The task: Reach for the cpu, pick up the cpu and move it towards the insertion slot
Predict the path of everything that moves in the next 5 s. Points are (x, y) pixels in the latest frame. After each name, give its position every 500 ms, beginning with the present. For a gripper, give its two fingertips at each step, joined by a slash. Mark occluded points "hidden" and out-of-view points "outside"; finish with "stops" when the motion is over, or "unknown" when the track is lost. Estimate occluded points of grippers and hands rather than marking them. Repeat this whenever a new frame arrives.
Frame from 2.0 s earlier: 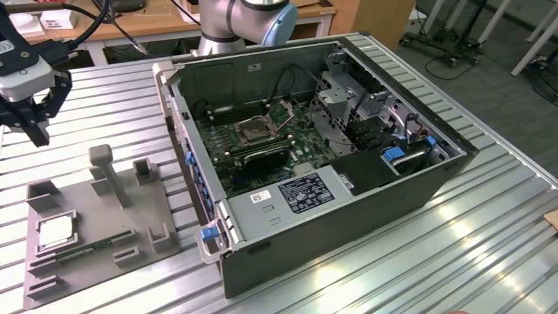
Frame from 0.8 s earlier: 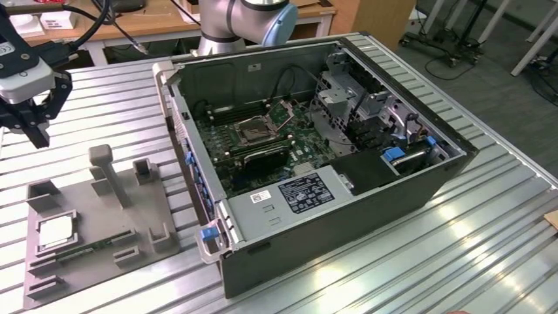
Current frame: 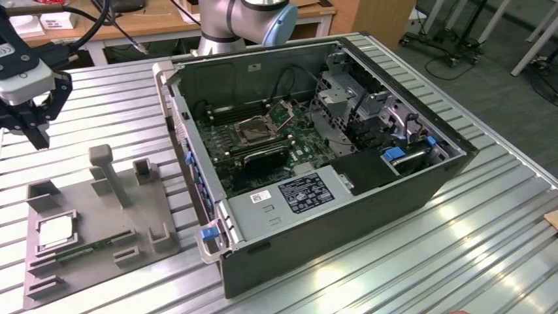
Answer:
gripper: (56, 160)/(56, 160) (56, 161)/(56, 161) (56, 162)/(56, 162) (57, 163)/(56, 163) (57, 164)/(56, 164) (57, 165)/(57, 165) (58, 167)/(57, 167) (58, 169)/(58, 169) (59, 170)/(58, 170) (60, 172)/(59, 172) (61, 175)/(61, 175)

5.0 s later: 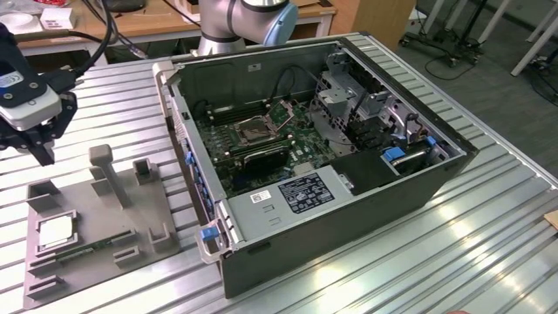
gripper: (61, 175)/(61, 175) (63, 177)/(63, 178) (64, 180)/(63, 180) (63, 183)/(62, 183) (62, 185)/(62, 185) (62, 185)/(62, 185) (61, 185)/(61, 185) stops

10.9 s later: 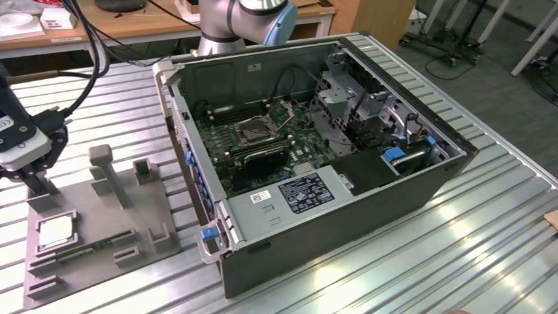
gripper: (55, 199)/(55, 199) (55, 201)/(55, 201) (55, 202)/(55, 202) (55, 202)/(55, 203) (56, 203)/(55, 203) (56, 204)/(55, 204) (56, 205)/(55, 205) (56, 205)/(56, 205) (57, 206)/(56, 206) (58, 208)/(57, 208) (58, 210)/(58, 211)

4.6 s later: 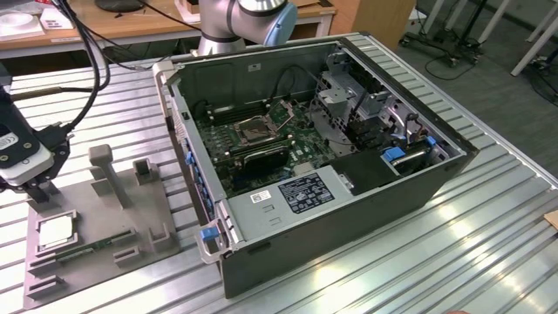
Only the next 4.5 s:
gripper: (58, 208)/(57, 209) (58, 211)/(58, 211) (57, 213)/(56, 213) (56, 214)/(56, 214) (57, 214)/(57, 215) (58, 216)/(58, 216) (59, 216)/(59, 216) (60, 218)/(60, 218) stops

